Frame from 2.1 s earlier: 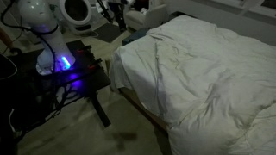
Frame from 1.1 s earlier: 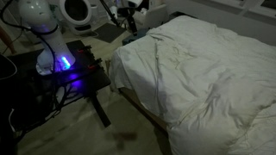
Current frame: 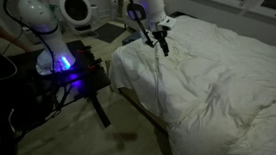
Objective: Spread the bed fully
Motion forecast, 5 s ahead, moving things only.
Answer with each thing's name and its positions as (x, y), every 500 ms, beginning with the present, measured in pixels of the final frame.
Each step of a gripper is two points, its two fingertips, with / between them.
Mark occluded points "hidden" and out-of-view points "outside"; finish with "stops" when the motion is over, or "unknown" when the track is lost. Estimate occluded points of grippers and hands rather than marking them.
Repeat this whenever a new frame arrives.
white duvet: (219, 84) (219, 84) (219, 84) (219, 84) (219, 84) (219, 84) (218, 84) (217, 84) (213, 84) stops
gripper: (166, 56)/(162, 48) (173, 71)/(169, 63) (175, 80)/(170, 72) (179, 89)/(173, 81) (178, 96)/(174, 90) (178, 94)/(177, 92) (179, 84)/(178, 84) (165, 69)/(165, 69) (148, 59)/(148, 59) (142, 54)/(142, 54) (131, 50)/(127, 47)

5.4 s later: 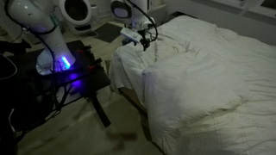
gripper: (145, 51)/(136, 46) (164, 54)/(155, 49) (175, 70)/(168, 63) (180, 83)/(174, 74) (181, 90)/(176, 81) (182, 95)/(178, 86) (184, 94)/(182, 90) (184, 93)/(184, 93) (183, 83)/(183, 83) (166, 67)/(166, 67) (146, 59)/(146, 59)

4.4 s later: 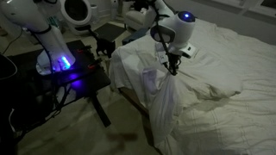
white duvet: (210, 83) (209, 83) (207, 83) (205, 83) stops
gripper: (171, 69)/(171, 69) (150, 61)/(149, 61) (136, 51)/(136, 51) (122, 49)/(122, 49) (124, 48)/(120, 45) (149, 54)/(140, 48) (160, 62)/(153, 56) (159, 75)/(155, 67) (157, 82)/(157, 72) (156, 83)/(157, 72) (157, 83)/(157, 76)

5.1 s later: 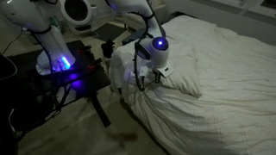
white duvet: (204, 83) (204, 82) (204, 82) (203, 82) (202, 82) (202, 81) (200, 81) stops
gripper: (157, 83)/(157, 77) (157, 80)/(157, 80) (157, 74)/(157, 73) (153, 60)/(153, 60) (140, 49)/(140, 49) (128, 43)/(127, 42) (116, 37)/(116, 36) (106, 35)/(105, 35) (101, 36)/(100, 35) (111, 34)/(104, 31) (132, 31)/(122, 28)

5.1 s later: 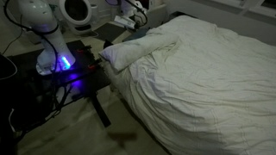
white duvet: (198, 81) (198, 81) (198, 81) (198, 81) (198, 81) (198, 80) (198, 79) (197, 78) (195, 77) (194, 77) (193, 77)
gripper: (136, 32)/(126, 28) (145, 41)/(137, 38) (145, 56)/(139, 51) (145, 56)/(142, 53) (144, 52)/(143, 52) (141, 45)/(141, 45) (133, 32)/(132, 31) (119, 24)/(119, 23) (109, 20)/(109, 20) (101, 18)/(100, 18) (93, 19)/(93, 19)

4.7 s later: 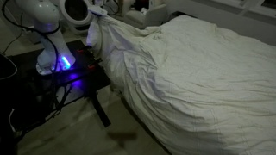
gripper: (97, 18)/(96, 18) (92, 19)/(92, 18) (94, 20)/(94, 20) (94, 24)/(94, 24) (100, 25)/(99, 25) (97, 31)/(96, 31) (90, 35)/(90, 35) (91, 35)/(86, 34) (98, 33)/(90, 33) (117, 32)/(109, 31) (128, 31)/(121, 30)

